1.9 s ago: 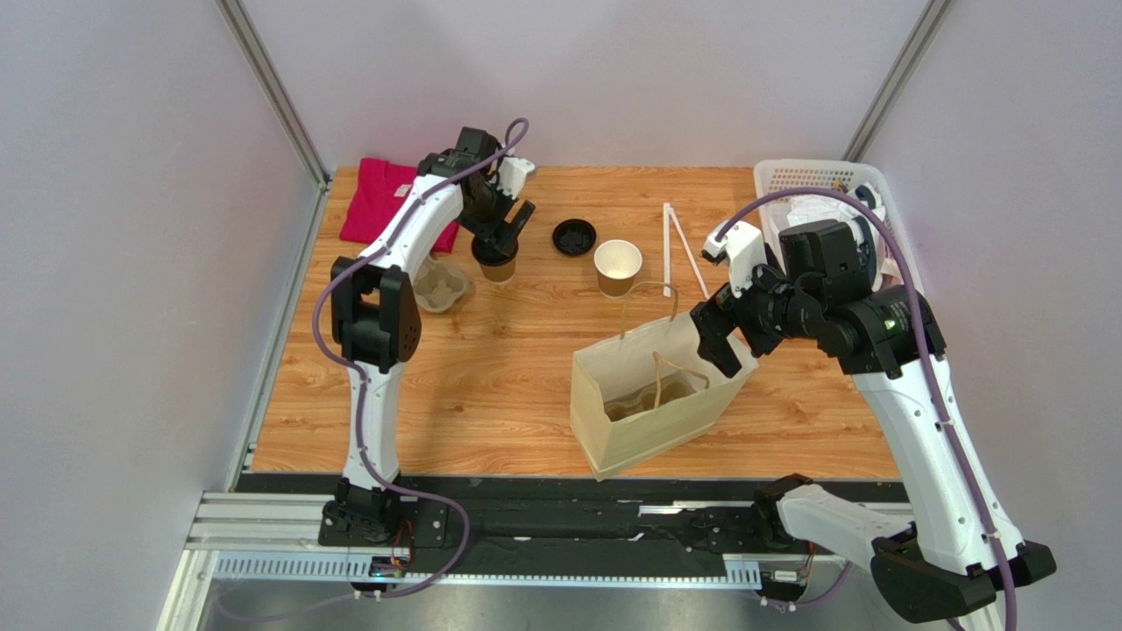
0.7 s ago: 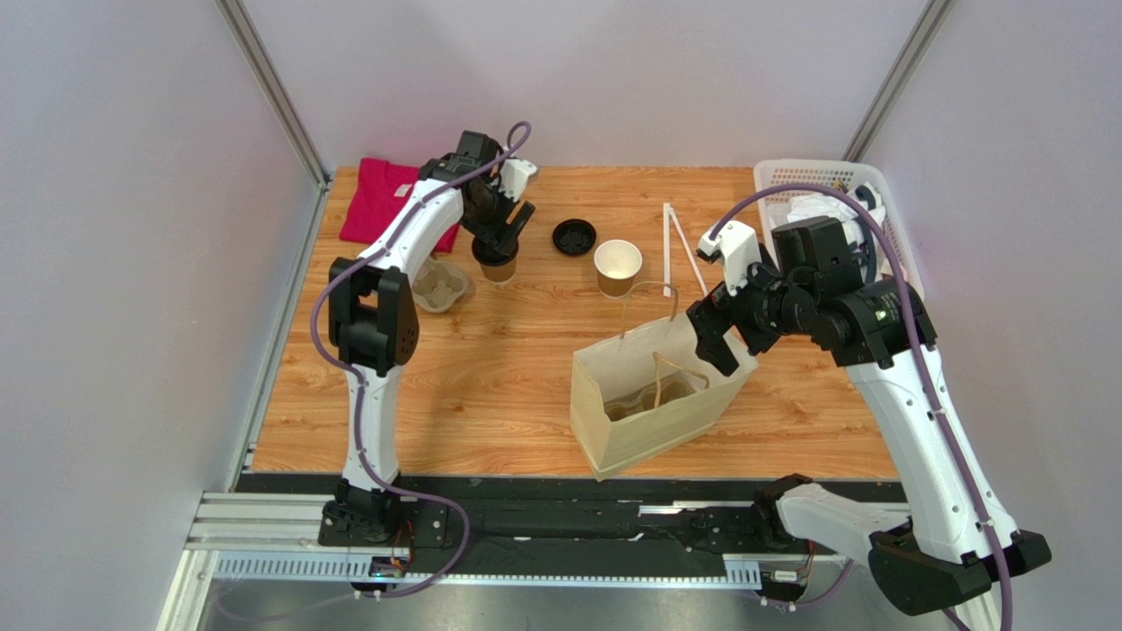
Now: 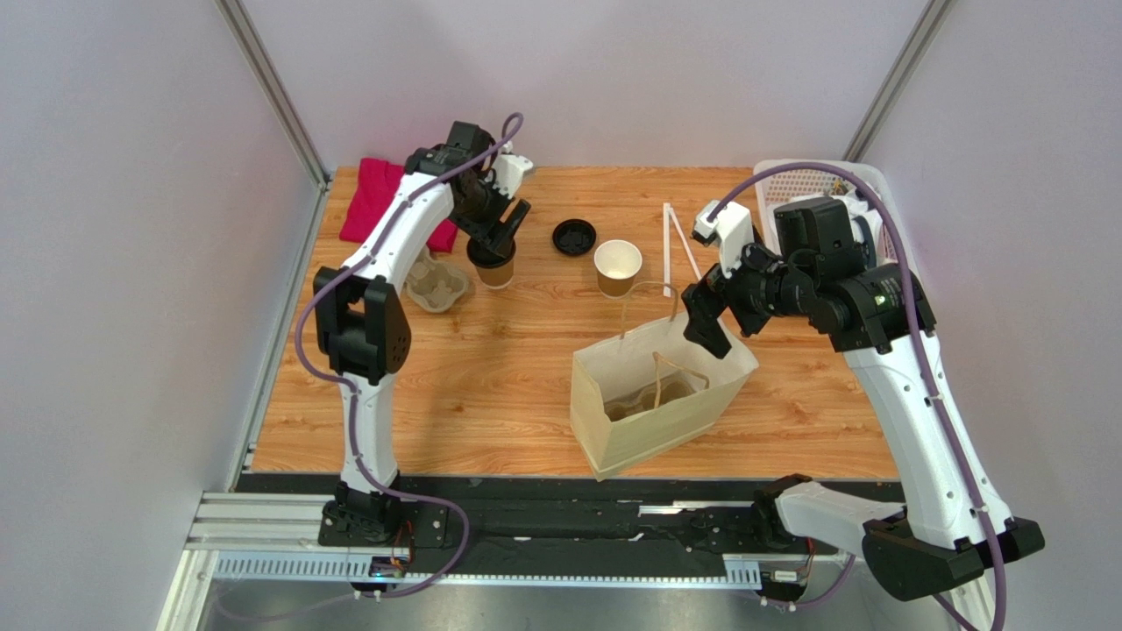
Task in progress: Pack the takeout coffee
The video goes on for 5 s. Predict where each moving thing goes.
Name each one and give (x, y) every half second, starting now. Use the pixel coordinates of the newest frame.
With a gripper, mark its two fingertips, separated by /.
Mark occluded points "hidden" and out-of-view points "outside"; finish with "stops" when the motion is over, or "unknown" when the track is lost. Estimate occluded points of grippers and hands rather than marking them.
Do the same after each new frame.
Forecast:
brown coffee cup with black lid: (493, 263) (494, 248) (521, 227) (552, 259) (579, 305) (622, 292) (641, 291) (649, 289) (646, 320) hidden hidden
paper bag with handles: (656, 394) (656, 394) (656, 394) (656, 394) (653, 394) (643, 394) (642, 394) (642, 394) (635, 389) (629, 383) (626, 378)
robot's left gripper: (482, 235)/(508, 253) (474, 225)/(502, 245) (477, 224)/(504, 246) (520, 218)/(531, 270) (559, 273)/(557, 330) (608, 252)/(602, 314) (629, 257)/(620, 319) (639, 257)/(629, 320) (646, 282)/(630, 338) (641, 329)/(618, 378) (631, 364)/(606, 408)
robot's right gripper: (687, 333)/(725, 290) (676, 332)/(704, 285) (693, 325)/(731, 282) (703, 333)/(747, 301) (712, 325)/(713, 324) (700, 319)/(700, 319) (689, 319)/(704, 305) (696, 348)/(713, 333) (699, 330)/(699, 330) (692, 331)/(692, 331) (685, 327)/(685, 327)

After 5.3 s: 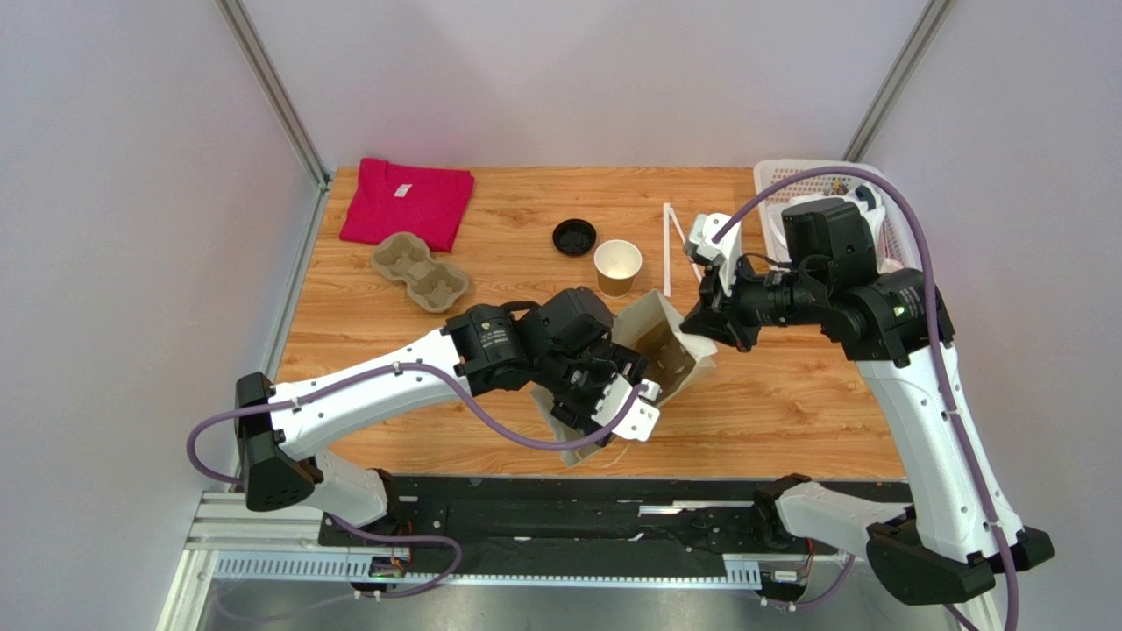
paper bag with handles: (624, 375) (623, 375) (621, 372) (620, 375) (619, 379) (620, 374) (616, 352) (606, 354) (600, 358) (606, 361) (617, 366)
robot's left gripper: (627, 377)/(605, 421) (625, 382)/(605, 425) (627, 383)/(605, 425) (625, 387)/(602, 429) (621, 385)/(599, 427) (611, 379)/(590, 422) (582, 341)/(573, 387) (568, 329)/(563, 376) (571, 343)/(555, 388) (574, 342)/(557, 385) (570, 330)/(556, 377)
robot's right gripper: (683, 326)/(683, 326) (686, 346)/(693, 323) (648, 306)/(660, 250) (610, 324)/(598, 270) (603, 333)/(590, 306) (601, 323)/(601, 323) (627, 293)/(627, 293) (632, 300)/(632, 300) (627, 306)/(627, 306) (635, 313)/(635, 313) (644, 326)/(644, 326)

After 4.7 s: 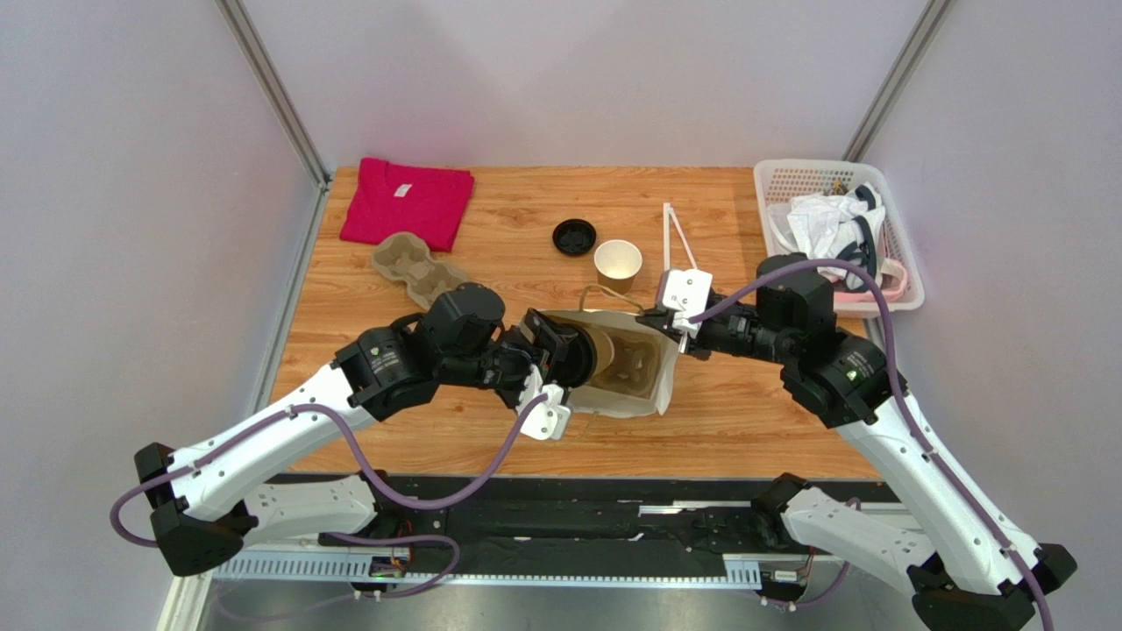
brown coffee cup with black lid: (580, 352) (583, 343) (589, 334) (585, 327) (589, 322) (585, 327) (581, 332) (580, 333) (578, 328) (573, 327) (575, 336)
paper bag with handles: (608, 363) (622, 367) (623, 357) (619, 342) (616, 341) (623, 355) (626, 361) (625, 360) (614, 354) (603, 360) (604, 362)
robot's left gripper: (574, 337)/(558, 381) (570, 328)/(556, 376) (576, 308)/(574, 357) (565, 300)/(575, 345) (565, 292)/(582, 332) (568, 301)/(586, 340) (563, 309)/(578, 349) (561, 307)/(577, 347) (555, 303)/(575, 341) (555, 295)/(578, 331) (554, 308)/(576, 343)
robot's right gripper: (637, 317)/(637, 317) (645, 325)/(645, 325) (638, 311)/(638, 311) (653, 295)/(653, 295) (649, 306)/(649, 306) (649, 311)/(649, 311) (636, 330)/(665, 301) (615, 339)/(640, 304) (621, 320)/(621, 320) (615, 330)/(615, 330) (623, 332)/(623, 332)

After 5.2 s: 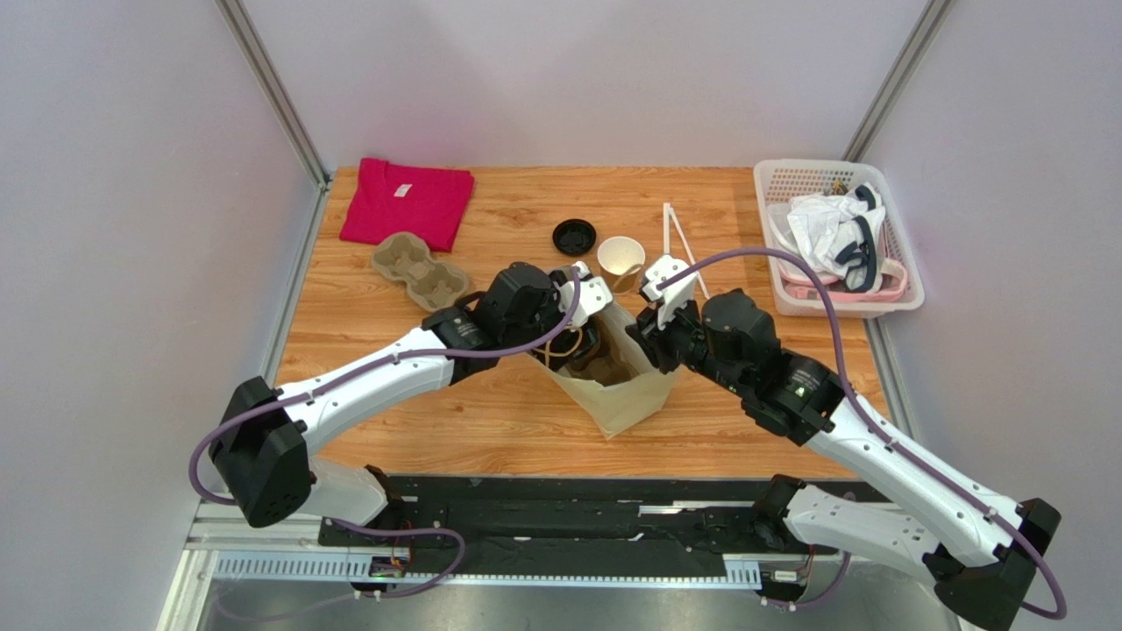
paper bag with handles: (607, 361) (606, 350) (601, 344) (592, 339) (590, 337) (593, 338) (600, 337) (616, 343) (623, 341) (628, 337) (628, 331)
robot's left gripper: (561, 312)/(580, 348) (563, 311)/(582, 346) (561, 295)/(582, 330) (559, 294)/(579, 332) (561, 288)/(579, 326) (566, 298)/(580, 336) (572, 295)/(585, 334) (578, 299)/(587, 337) (585, 299)/(592, 337) (592, 292)/(598, 329) (597, 287)/(603, 323)
robot's right gripper: (626, 330)/(633, 324) (629, 313)/(629, 313) (624, 322)/(624, 322) (620, 334)/(620, 334) (620, 338)/(620, 338) (622, 338)/(622, 338) (626, 336)/(626, 336) (632, 331)/(632, 331) (638, 328)/(638, 328) (646, 318)/(646, 318) (650, 309)/(650, 309)

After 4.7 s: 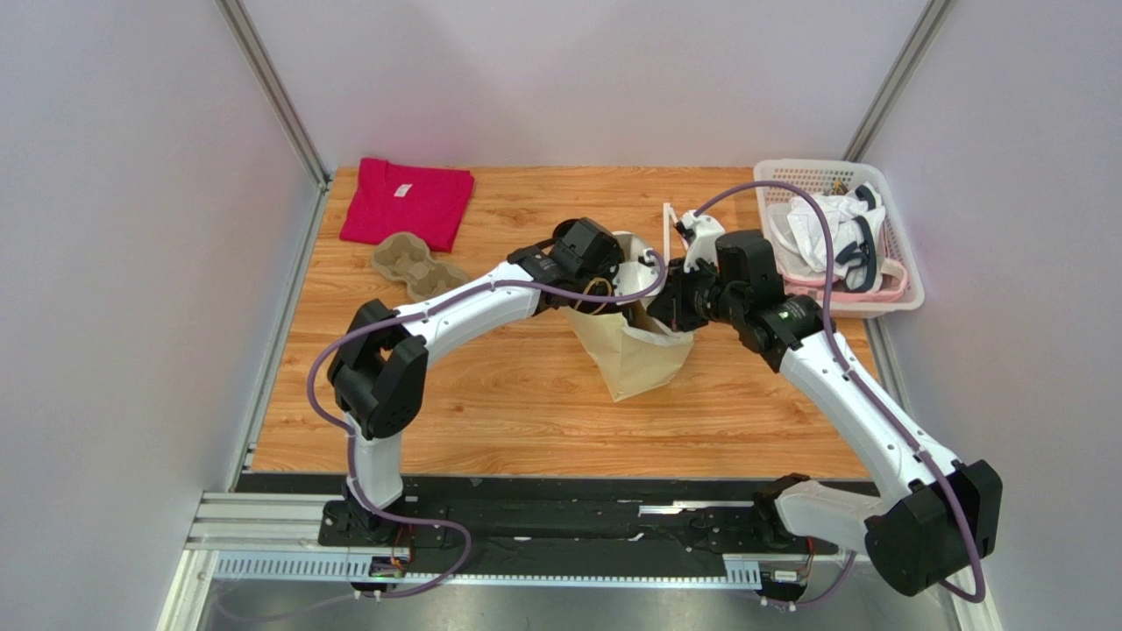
paper bag with handles: (629, 331) (627, 331) (624, 336) (612, 354) (607, 356) (605, 352) (605, 352) (601, 354) stops
robot's left gripper: (596, 289)/(602, 325) (595, 284)/(601, 321) (588, 294)/(593, 331) (571, 317)/(575, 355) (571, 321)/(577, 359) (574, 321)/(581, 359) (570, 322)/(578, 360) (567, 324)/(576, 362) (571, 316)/(583, 363) (573, 306)/(587, 354) (572, 300)/(586, 349)
robot's right gripper: (650, 310)/(650, 310) (649, 308)/(649, 308) (640, 319)/(640, 319) (630, 341)/(630, 341) (634, 338)/(645, 332) (642, 336)/(650, 332) (641, 340)/(641, 340) (638, 342)/(638, 342) (641, 337)/(641, 337) (640, 329)/(640, 329) (639, 325)/(639, 324)

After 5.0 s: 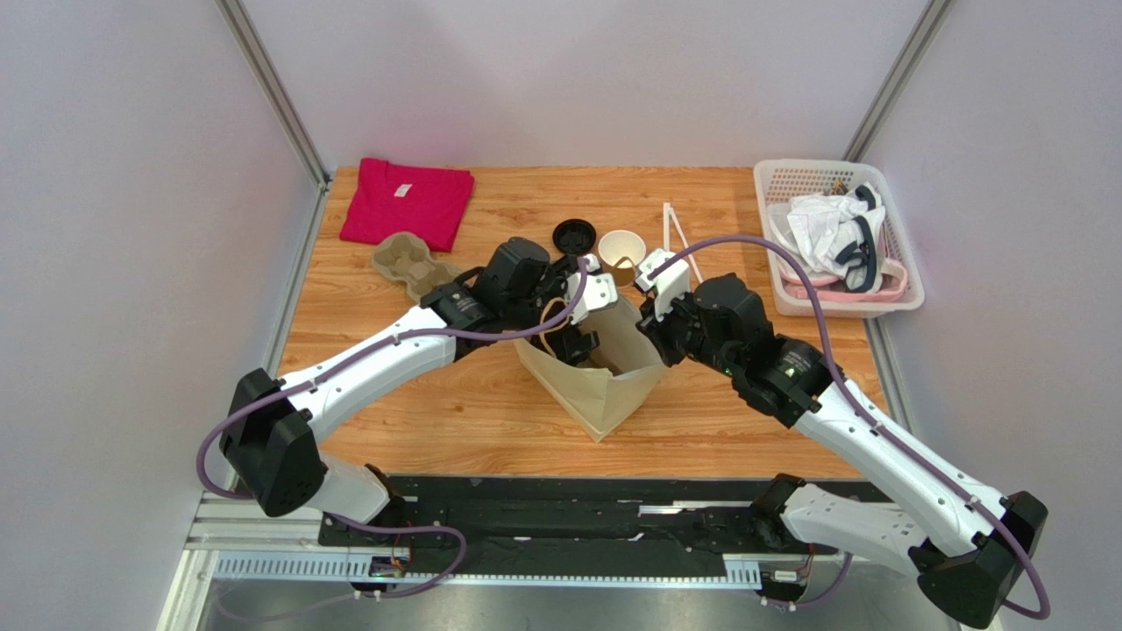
brown coffee cup with black lid: (575, 349) (571, 346) (562, 340) (555, 333) stops
paper bag with handles: (593, 358) (591, 356) (586, 351) (576, 337) (574, 326) stops
robot's left gripper: (573, 301)/(586, 350) (572, 278)/(591, 327) (563, 244)/(593, 289) (523, 199)/(566, 231) (490, 208)/(536, 232) (476, 209)/(524, 233) (446, 209)/(496, 228) (418, 227)/(468, 247) (417, 239)/(466, 261) stops
robot's right gripper: (639, 325)/(639, 325) (638, 323)/(638, 323) (637, 320)/(637, 320) (628, 310)/(628, 310) (610, 297)/(621, 287) (601, 262)/(636, 231) (693, 190)/(728, 177) (685, 224)/(707, 215) (677, 249)/(696, 241) (681, 251)/(695, 244) (688, 251)/(688, 251)

